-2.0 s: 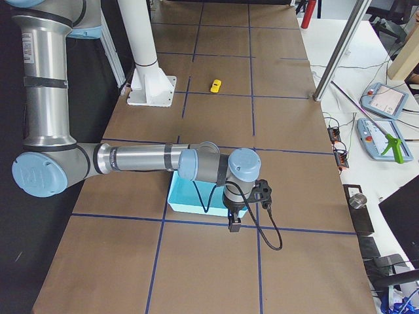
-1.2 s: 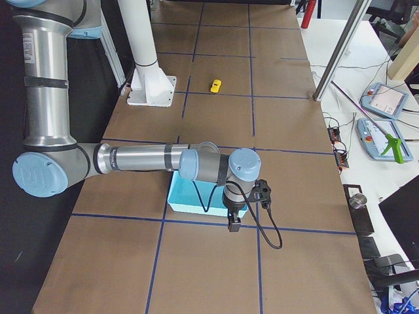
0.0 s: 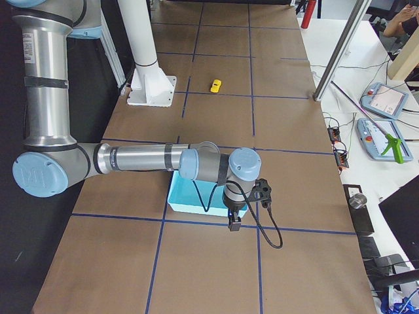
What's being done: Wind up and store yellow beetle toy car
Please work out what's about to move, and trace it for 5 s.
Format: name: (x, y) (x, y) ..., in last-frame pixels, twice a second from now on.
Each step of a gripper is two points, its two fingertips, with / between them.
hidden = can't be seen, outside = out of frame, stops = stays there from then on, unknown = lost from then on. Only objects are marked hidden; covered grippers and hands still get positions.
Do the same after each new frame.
robot's left gripper: outside outside/(233, 0) (245, 3)/(240, 8) (252, 23)/(243, 26) (245, 50)/(233, 51) (230, 70)/(216, 69) (227, 72)/(212, 71) (225, 76)/(211, 75) (223, 81)/(209, 79) (221, 87)/(208, 85) (223, 90)/(210, 88)

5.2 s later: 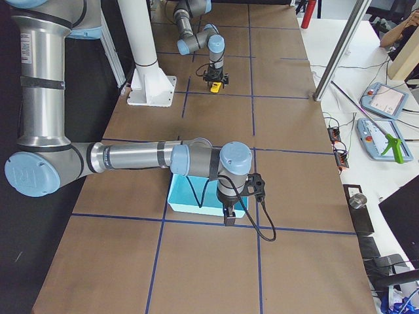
yellow beetle toy car: (215, 86) (215, 86) (215, 86) (215, 86) (215, 86) (216, 85) (218, 84) (220, 83) (223, 84) (224, 87) (226, 89)
robot's left gripper: (223, 89)/(209, 86) (221, 88)/(207, 86) (218, 90)/(205, 87) (220, 90)/(206, 87) (220, 90)/(207, 87) (219, 90)/(209, 89) (222, 88)/(215, 87) (225, 87)/(217, 87) (228, 90)/(219, 90) (229, 92)/(221, 92) (230, 93)/(222, 93)

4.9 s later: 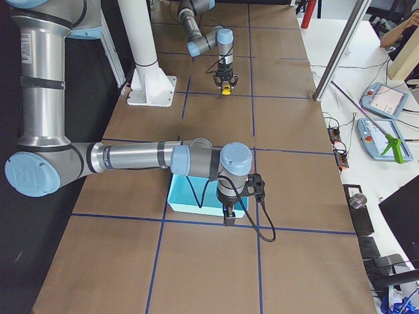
robot's left gripper: (230, 93)/(222, 93) (231, 94)/(223, 94) (231, 95)/(223, 95) (230, 95)/(223, 95) (230, 95)/(222, 95) (230, 94)/(222, 94) (230, 92)/(222, 92) (229, 90)/(221, 90) (228, 88)/(221, 88) (229, 87)/(219, 87) (231, 86)/(217, 86)

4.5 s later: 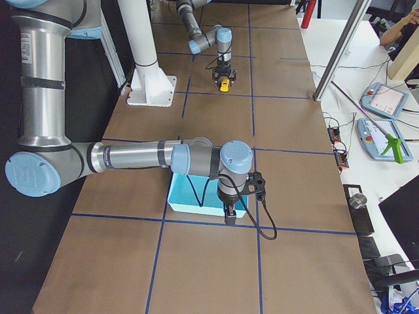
yellow beetle toy car: (225, 85) hidden hidden hidden hidden hidden hidden hidden (217, 156) stops
robot's left gripper: (229, 87)/(219, 87) (231, 86)/(217, 86) (233, 83)/(220, 83) (237, 78)/(224, 78) (248, 62)/(234, 64) (254, 39)/(242, 43) (250, 25)/(240, 29) (241, 4)/(235, 10) outside outside outside
robot's right gripper: (224, 197)/(228, 220) (225, 197)/(228, 220) (225, 197)/(228, 220) (225, 196)/(229, 219) (226, 196)/(230, 219) (228, 191)/(233, 213) (231, 177)/(239, 198) (229, 166)/(240, 183) (226, 149)/(242, 158) (218, 141)/(235, 145) (212, 148)/(230, 149)

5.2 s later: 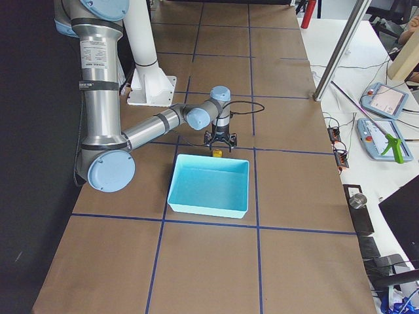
yellow beetle toy car: (217, 156) (217, 156) (217, 155) (217, 155) (216, 151) (215, 140) (211, 163) (209, 176) (209, 183) (208, 189) (209, 192)
robot's right gripper: (211, 150)/(229, 151) (210, 153)/(227, 155) (207, 155)/(224, 157) (208, 156)/(223, 158) (212, 152)/(221, 153) (211, 138)/(220, 139) (205, 160)/(215, 161) (208, 184)/(218, 185) (205, 185)/(214, 186) (204, 188)/(213, 189) (205, 190)/(214, 192)

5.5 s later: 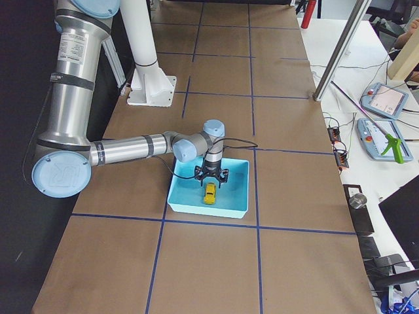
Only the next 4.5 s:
robot's right gripper: (202, 185)/(218, 187) (197, 177)/(217, 181) (191, 194)/(207, 210) (194, 214)/(195, 238) (212, 212)/(205, 236) (218, 211)/(212, 235) (223, 209)/(219, 233) (231, 197)/(229, 221) (229, 189)/(230, 212) (226, 194)/(226, 216)

